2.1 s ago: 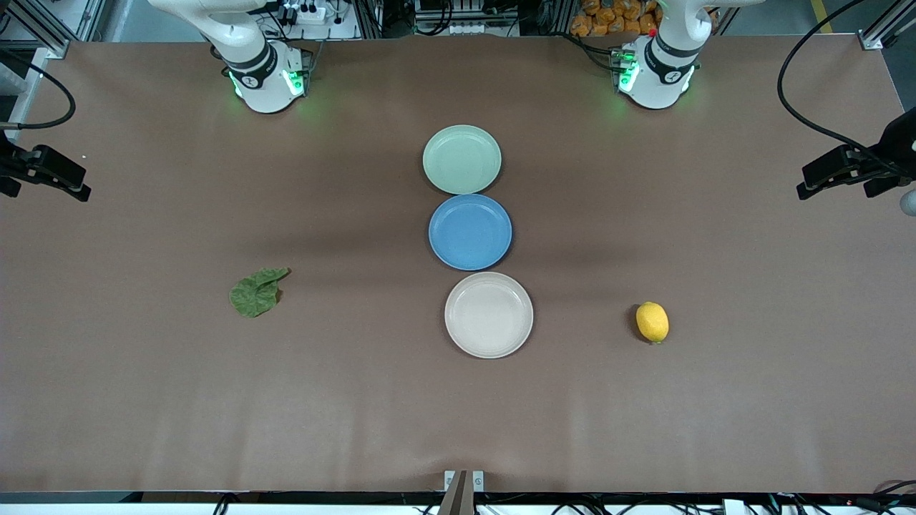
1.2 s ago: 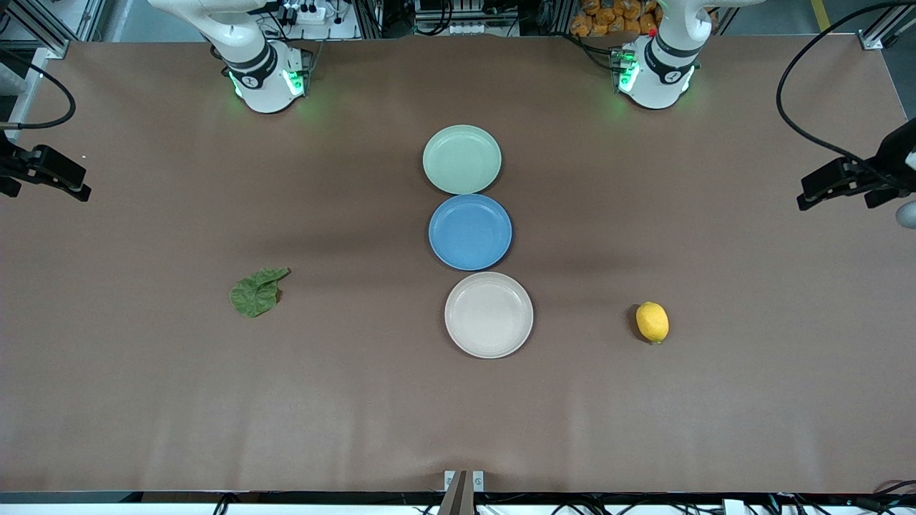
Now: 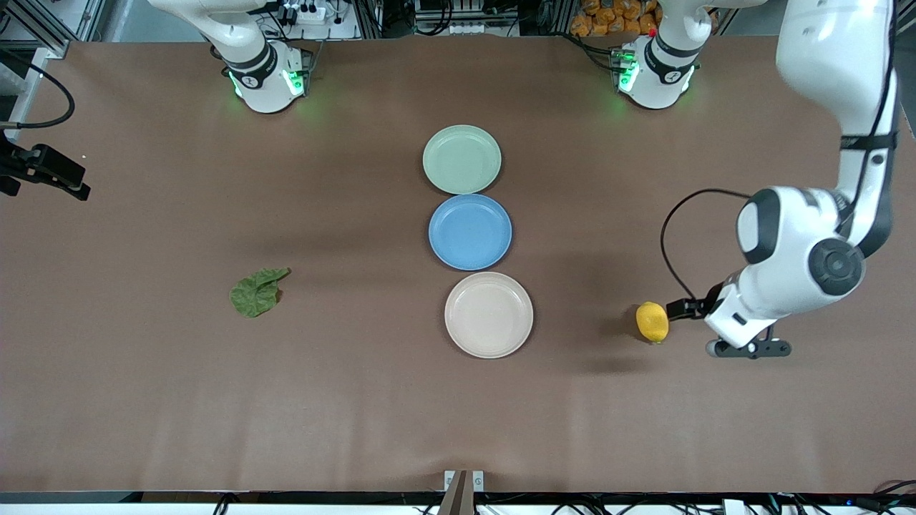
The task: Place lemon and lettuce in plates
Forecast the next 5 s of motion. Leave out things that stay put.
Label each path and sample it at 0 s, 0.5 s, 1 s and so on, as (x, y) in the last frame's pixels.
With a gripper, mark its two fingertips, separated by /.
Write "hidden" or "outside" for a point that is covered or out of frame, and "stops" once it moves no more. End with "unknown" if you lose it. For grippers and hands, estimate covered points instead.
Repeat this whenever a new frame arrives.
yellow lemon: (653, 322) (653, 322) (653, 322) (653, 322) (651, 322) (645, 324) (624, 326) (569, 323) (512, 322) (502, 321) (491, 327)
robot's left gripper: (673, 317)/(715, 316) (659, 333)/(698, 331) (651, 333)/(690, 331) (640, 332)/(678, 329) (635, 333)/(671, 329) (633, 334)/(657, 331) (610, 340)/(635, 333) (556, 338)/(580, 331) (489, 336)/(511, 328) (485, 334)/(506, 326) (482, 336)/(511, 326)
robot's right gripper: (21, 190)/(85, 195) (36, 194)/(98, 197) (89, 230)/(142, 232) (135, 255)/(181, 257) (179, 279)/(220, 282) (209, 288)/(246, 292) (231, 297)/(266, 303) (241, 298)/(275, 304) (248, 301)/(267, 305) (257, 302)/(260, 303) (246, 291)/(250, 292)

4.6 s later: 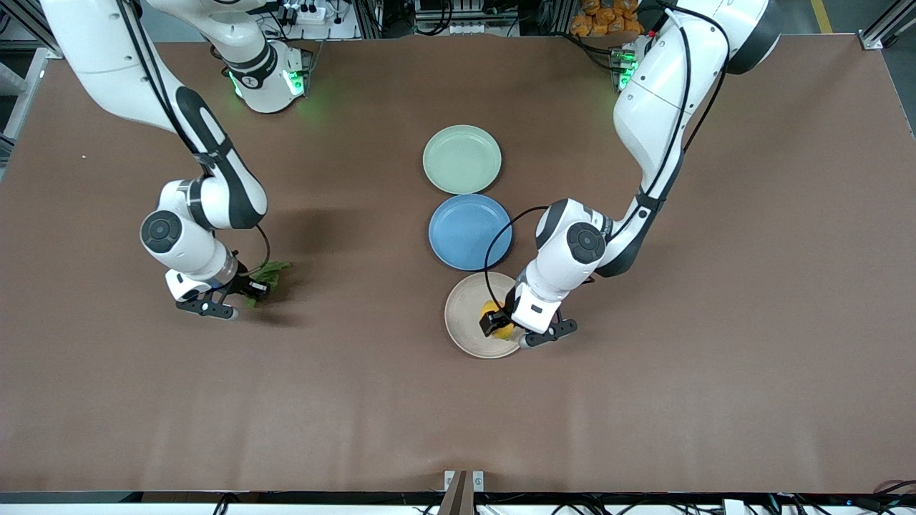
yellow lemon: (499, 320) (487, 329) (476, 337) stops
green lettuce leaf: (258, 282) (246, 275) (241, 269) (281, 257) (346, 228) hidden hidden hidden (458, 166) stops
robot's left gripper: (485, 333)/(506, 326) (482, 342)/(514, 331) (509, 361)/(542, 348) (552, 331)/(592, 317) (628, 284)/(674, 278) (712, 252)/(766, 243) (777, 236)/(835, 229) (790, 220)/(848, 214) (787, 210)/(846, 204) (781, 210)/(840, 205) (768, 211)/(827, 207)
robot's right gripper: (255, 297)/(259, 297) (244, 289)/(248, 290) (236, 278)/(240, 280) (276, 267)/(280, 268) (344, 239)/(348, 239) (409, 191)/(413, 191) (439, 157)/(443, 157) (449, 169)/(453, 169) (452, 165)/(471, 166) (438, 172)/(474, 174) (399, 199)/(438, 202)

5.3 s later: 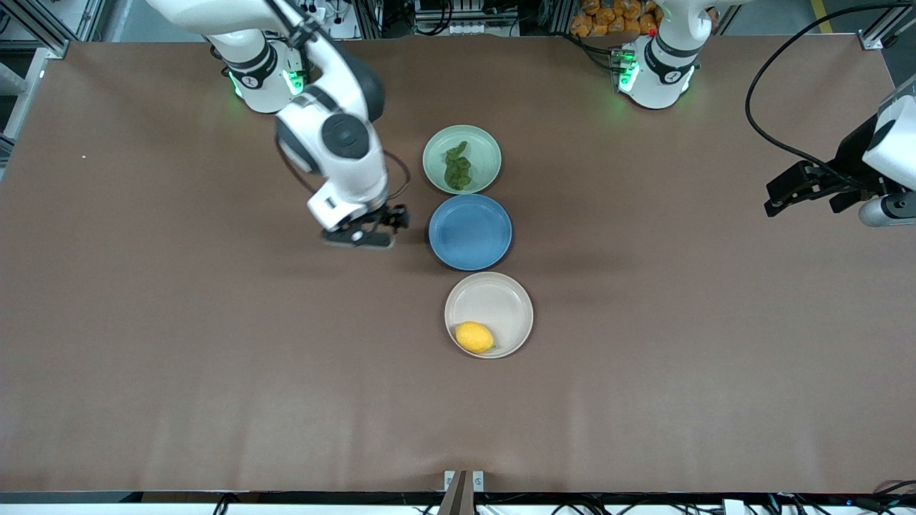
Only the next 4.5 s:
robot's right gripper: (353, 225)/(395, 229) (264, 262)/(308, 264) (165, 278)/(211, 280) (96, 247)/(149, 251) (41, 223)/(102, 230) outside/(66, 207) (4, 194)/(68, 202) (5, 207)/(68, 215) stops

